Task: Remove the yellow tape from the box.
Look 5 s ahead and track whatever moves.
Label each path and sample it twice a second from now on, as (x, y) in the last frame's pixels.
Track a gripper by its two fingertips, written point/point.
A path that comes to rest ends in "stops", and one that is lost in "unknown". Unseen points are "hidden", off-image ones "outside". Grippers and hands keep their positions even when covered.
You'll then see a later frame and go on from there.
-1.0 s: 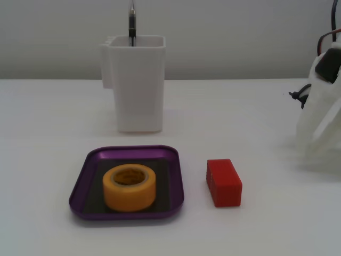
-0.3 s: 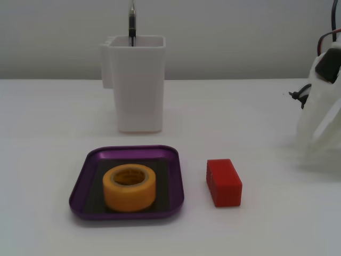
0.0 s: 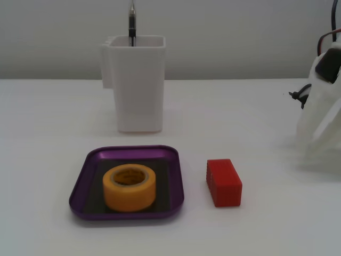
yellow tape roll: (129, 187) (129, 187) (129, 187) (129, 187) (129, 187) (129, 187) (129, 187) (129, 187) (131, 185) (140, 167) (150, 87)
white robot gripper: (300, 151)/(308, 155) (299, 151)/(307, 155) (291, 140)/(298, 145) (271, 76)/(275, 85) (259, 79)/(279, 85) (180, 142)/(210, 140) (142, 169)/(175, 164) (131, 171)/(163, 167) (134, 180)/(164, 181) (148, 165)/(168, 170) (158, 88)/(178, 100)

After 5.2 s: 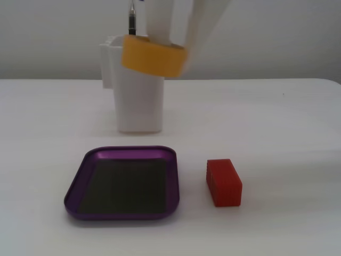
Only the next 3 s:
yellow tape roll: (154, 55) (211, 100) (238, 140) (238, 152) (237, 154) (239, 154) (241, 155)
white robot gripper: (163, 58)/(183, 73) (216, 100)/(233, 109) (244, 139)/(261, 145) (240, 149)/(262, 153) (244, 145)/(268, 149) (257, 135)/(280, 144) (270, 125)/(291, 139)

